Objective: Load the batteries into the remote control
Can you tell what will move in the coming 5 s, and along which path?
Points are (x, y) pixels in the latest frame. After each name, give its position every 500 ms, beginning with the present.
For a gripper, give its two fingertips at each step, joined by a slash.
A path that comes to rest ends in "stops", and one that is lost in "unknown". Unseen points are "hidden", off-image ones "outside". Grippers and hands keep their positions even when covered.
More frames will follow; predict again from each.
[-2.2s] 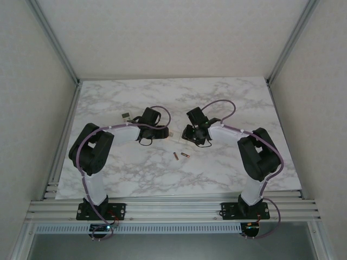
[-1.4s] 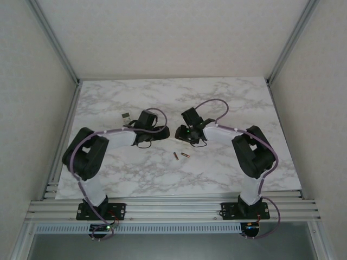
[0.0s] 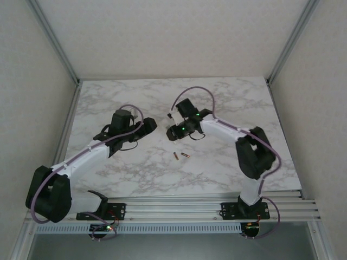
white remote with orange backlit display: (162, 125) (164, 136) (172, 123) (182, 119) stops
white remote control: hidden hidden hidden (127, 122) (127, 122) (127, 122) (127, 122) (127, 122) (127, 122) (133, 122) (147, 121)
robot's left gripper: (145, 130)/(155, 124) (160, 126)/(163, 125) (165, 116)/(167, 115) (176, 114)/(178, 114) (184, 116)/(192, 115) (127, 98)/(144, 91) (113, 124)/(129, 118) (121, 122)/(135, 118) (127, 121)/(134, 119) (138, 119)/(140, 118) (156, 115)/(159, 113)
robot's right gripper: (170, 137)/(176, 134) (161, 136)/(166, 134) (172, 128)/(188, 128) (209, 135)/(226, 140) (216, 141)/(234, 147) (212, 147)/(229, 153) (208, 148)/(225, 153) (209, 148)/(227, 153) (209, 149)/(227, 153) (199, 146)/(217, 147) (161, 136)/(173, 122)

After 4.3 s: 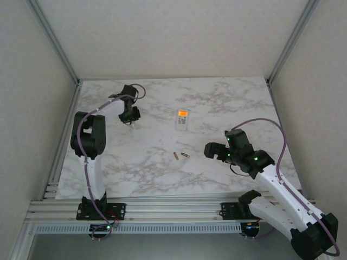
white remote control: (127, 122) (142, 121) (156, 120) (165, 110) (174, 97) (170, 94) (164, 97) (160, 100) (157, 103) (154, 110) (151, 128)
robot's left gripper: (132, 120)/(134, 119) (154, 116)/(157, 115) (156, 113)/(158, 111) (155, 114)/(163, 107) (142, 87)/(146, 76) (166, 89)/(165, 85) (164, 90)/(164, 88) (163, 91)/(164, 90) (159, 94)/(160, 92) (148, 98)/(149, 96) (149, 119)/(150, 117)
robot's right gripper: (208, 149)/(226, 154) (166, 141)/(183, 128) (160, 126)/(166, 118) (160, 119)/(162, 117) (183, 102)/(184, 102) (171, 99)/(171, 100) (173, 106)/(176, 111) (167, 103)/(167, 105) (169, 110)/(170, 111) (181, 122)/(182, 123) (196, 130)/(198, 132)

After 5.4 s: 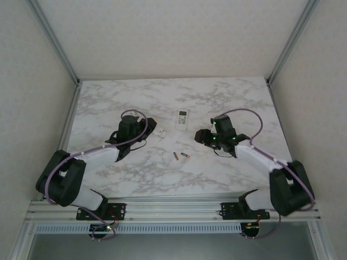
white remote control: (156, 131) (162, 129) (160, 134) (157, 140) (157, 142) stops
robot's left gripper: (154, 123)/(155, 122) (154, 117)/(156, 115) (155, 116)/(156, 115) (116, 111)/(130, 102) (118, 134)/(134, 128) (122, 137)/(138, 130) (129, 134)/(145, 130) stops
robot's right gripper: (196, 137)/(204, 140) (164, 127)/(178, 113) (155, 129)/(159, 122) (158, 134)/(160, 125) (158, 149)/(159, 141) (160, 145)/(163, 134) (173, 144)/(179, 143) (173, 156)/(178, 156) (175, 157)/(177, 157) (167, 147)/(169, 148) (165, 147)/(168, 147)

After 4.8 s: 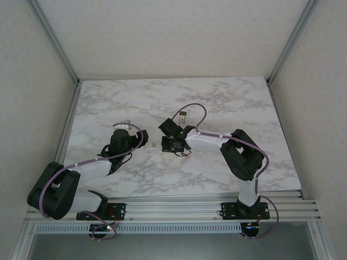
robot's left gripper: (130, 135)/(144, 131) (130, 135)/(144, 132) (134, 137)/(147, 134) (139, 139)/(148, 137) stops
robot's right gripper: (166, 148)/(168, 148) (165, 146)/(168, 146) (167, 146)/(170, 146) (165, 146)/(168, 147) (165, 146)/(167, 146) (165, 145)/(167, 145) (160, 140)/(165, 140) (163, 135)/(166, 135) (165, 141)/(165, 141) (166, 144)/(167, 144) (168, 142)/(170, 142)

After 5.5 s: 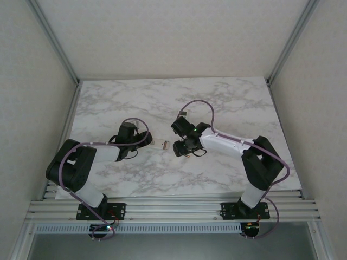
black and copper battery: (185, 155) hidden hidden (185, 155) (185, 156) (182, 155) (175, 139) (171, 142) (167, 145) (166, 147) (166, 148)
robot's right gripper: (179, 151)/(188, 148) (182, 157)/(188, 155) (183, 152)/(192, 153) (185, 150)/(190, 159) (187, 155)/(189, 160) (189, 153)/(189, 154) (175, 132)/(175, 132) (170, 137)/(170, 137) (168, 140)/(169, 140) (168, 143)/(169, 143) (168, 144)/(172, 145)

